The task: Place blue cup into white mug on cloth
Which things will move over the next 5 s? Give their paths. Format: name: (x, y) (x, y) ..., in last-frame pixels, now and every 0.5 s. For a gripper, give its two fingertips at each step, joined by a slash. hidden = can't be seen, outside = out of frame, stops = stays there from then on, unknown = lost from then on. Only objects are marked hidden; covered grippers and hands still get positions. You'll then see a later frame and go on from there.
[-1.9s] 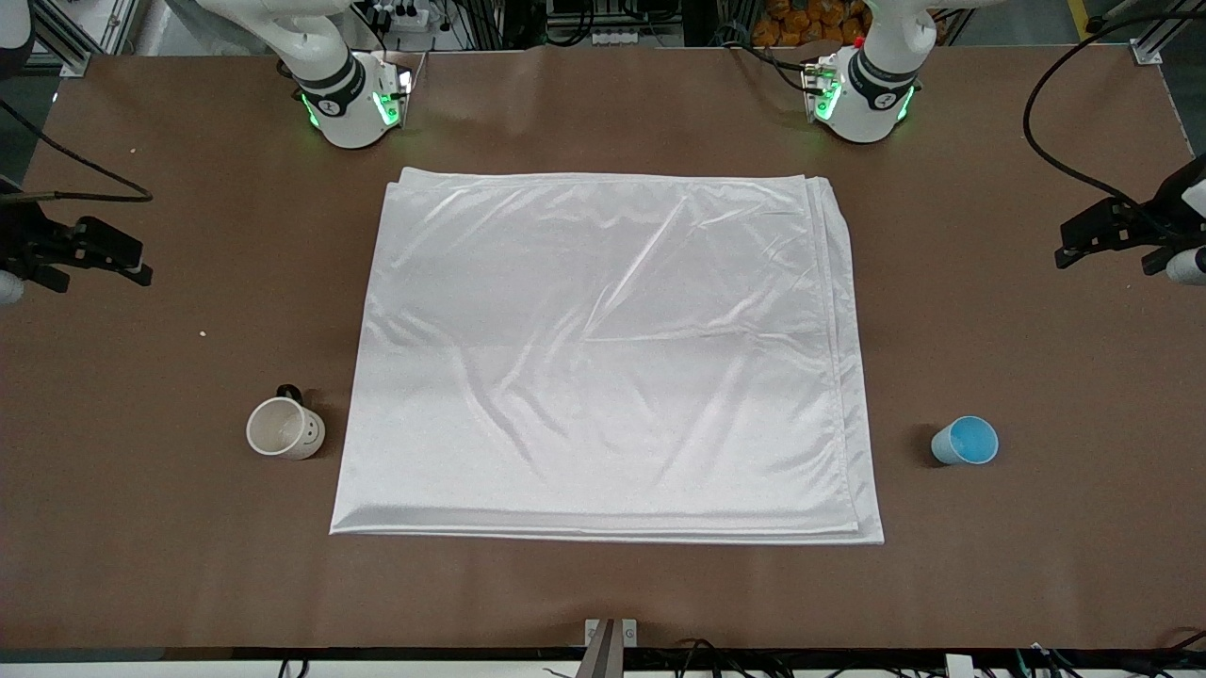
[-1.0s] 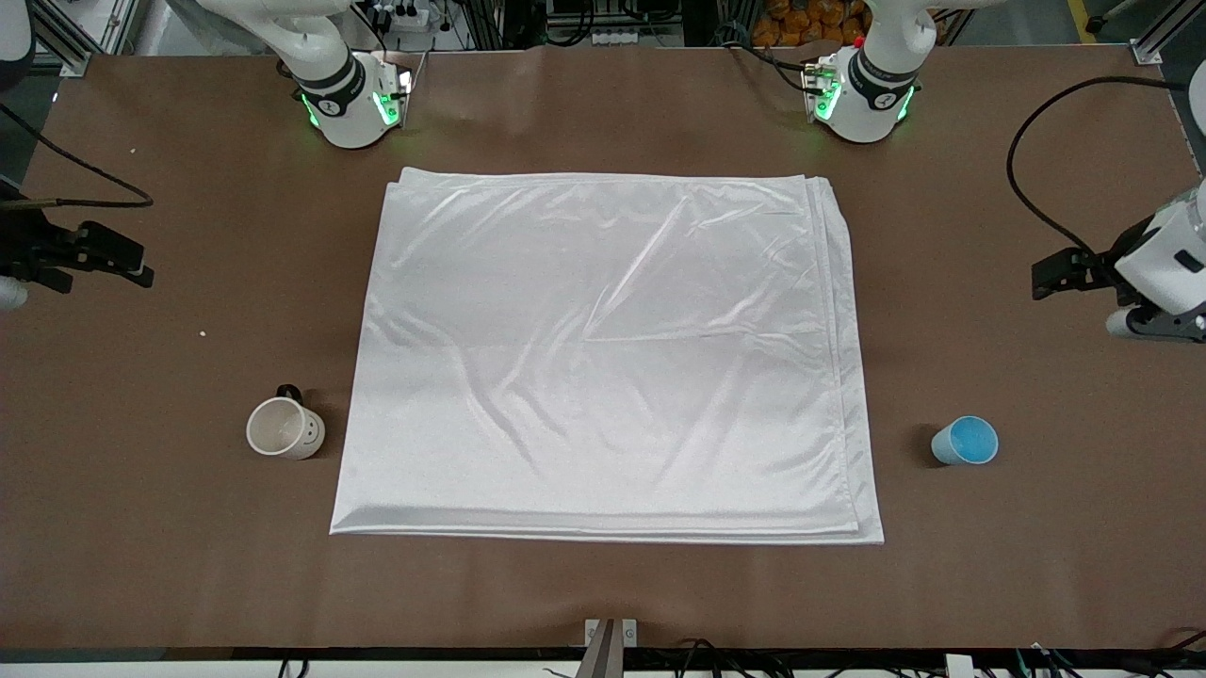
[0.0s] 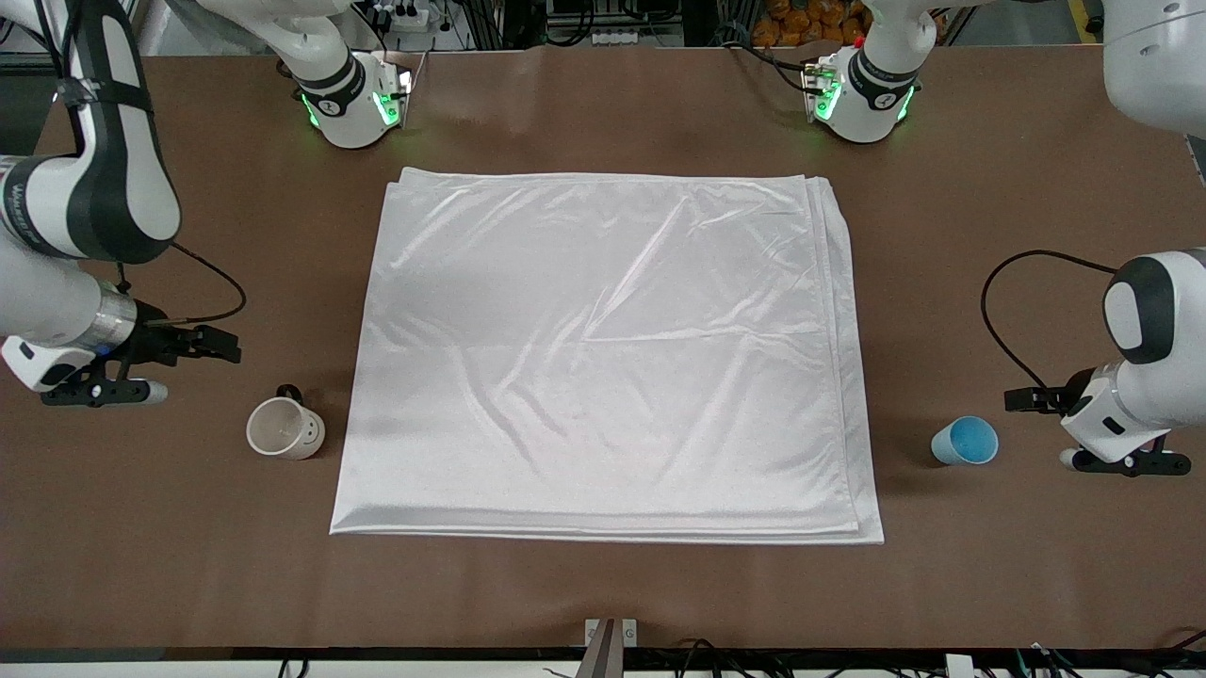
white mug: (284, 426) (284, 426) (284, 426) (284, 426) (284, 427) (281, 435) (291, 442) (352, 446) (460, 418) (554, 391) (612, 372)
blue cup: (965, 441) (965, 441) (965, 441) (966, 442) (976, 447) (992, 452) (999, 456) (974, 456) (928, 448) (872, 435) (820, 418)
robot's left gripper: (1012, 407)/(1076, 407) (988, 429)/(1047, 430) (979, 440)/(1036, 442) (977, 445)/(1006, 444) (996, 449)/(999, 449) (1022, 459)/(1025, 459) (1022, 457)/(1024, 457) (994, 456)/(997, 456) (946, 447)/(948, 446) (880, 431)/(883, 430) (840, 415)/(842, 414)
robot's right gripper: (176, 359)/(235, 356) (220, 374)/(275, 371) (242, 382)/(293, 379) (254, 388)/(303, 385) (266, 395)/(300, 393) (280, 398)/(291, 398) (276, 410)/(287, 409) (347, 412)/(359, 411) (456, 380)/(468, 380) (553, 354)/(564, 354) (608, 336)/(619, 336)

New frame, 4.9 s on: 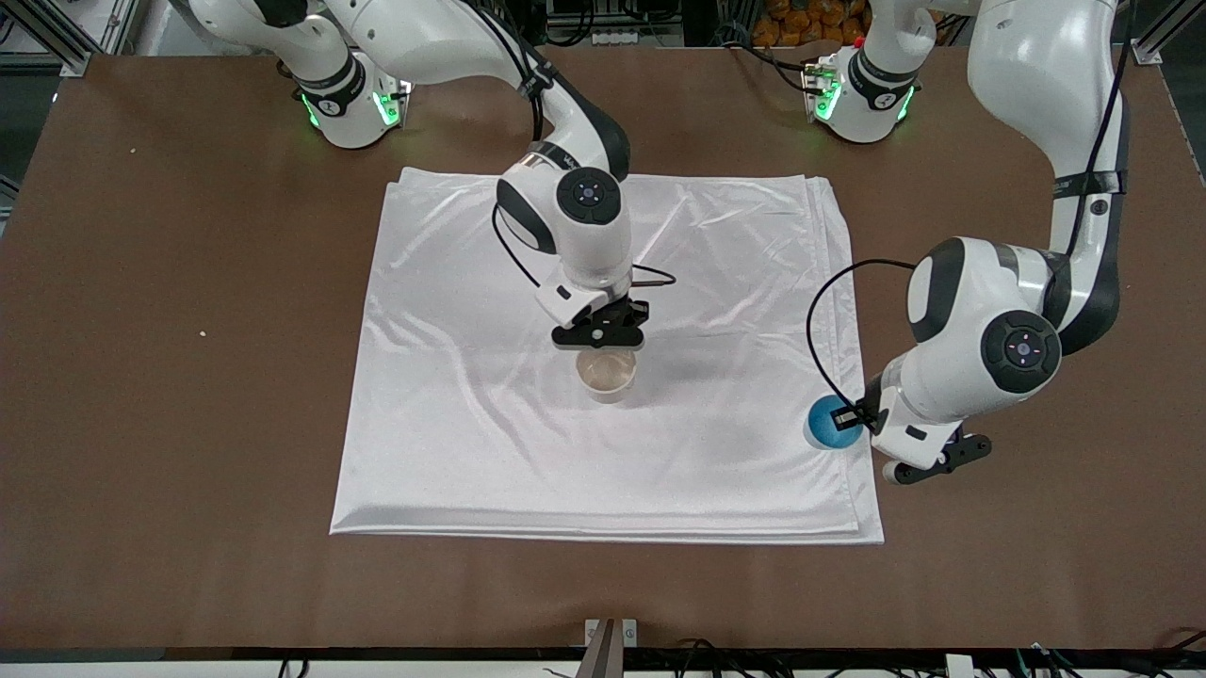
white mug: (607, 371) (633, 375) (642, 374) stops
blue cup: (833, 422) (771, 403) (767, 401) (760, 398) (736, 389) (687, 366) (648, 354) (646, 365) stops
robot's left gripper: (849, 418)/(851, 417) (789, 399)/(792, 398) (780, 396)/(783, 395) (780, 396)/(782, 395) (758, 387)/(760, 386) (712, 363)/(714, 362) (670, 348)/(673, 347) (666, 358)/(669, 358) (653, 365)/(666, 361) (640, 374)/(688, 358) (729, 426)/(780, 407)
robot's right gripper: (600, 337)/(611, 337) (624, 340)/(635, 340) (633, 340)/(644, 339) (619, 345)/(656, 342) (597, 327)/(654, 326) (485, 298)/(557, 294) (277, 279)/(359, 274) (119, 287)/(202, 285) (127, 322)/(198, 324) (134, 338)/(204, 340) (117, 330)/(188, 333)

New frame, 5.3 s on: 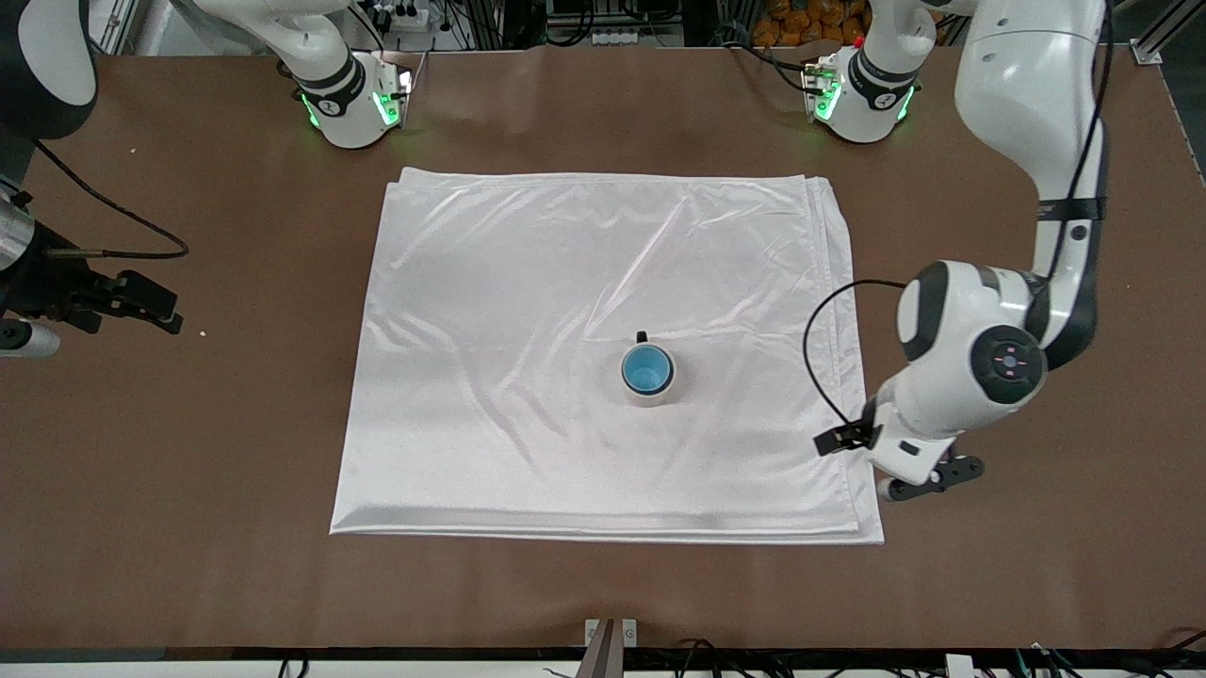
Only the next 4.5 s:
robot's left gripper: (825, 449)/(878, 433) (916, 448)/(971, 438) (993, 408)/(1053, 398) (1035, 312)/(1103, 305) (1069, 248)/(1150, 244) (1043, 211)/(1126, 214) stops
robot's right gripper: (101, 326)/(175, 327) (88, 322)/(165, 323) (87, 323)/(163, 324) (87, 322)/(164, 323) (99, 311)/(175, 310) (99, 311)/(174, 310) (99, 311)/(174, 310) (99, 304)/(175, 302) (78, 267)/(160, 263) (78, 264)/(161, 259)

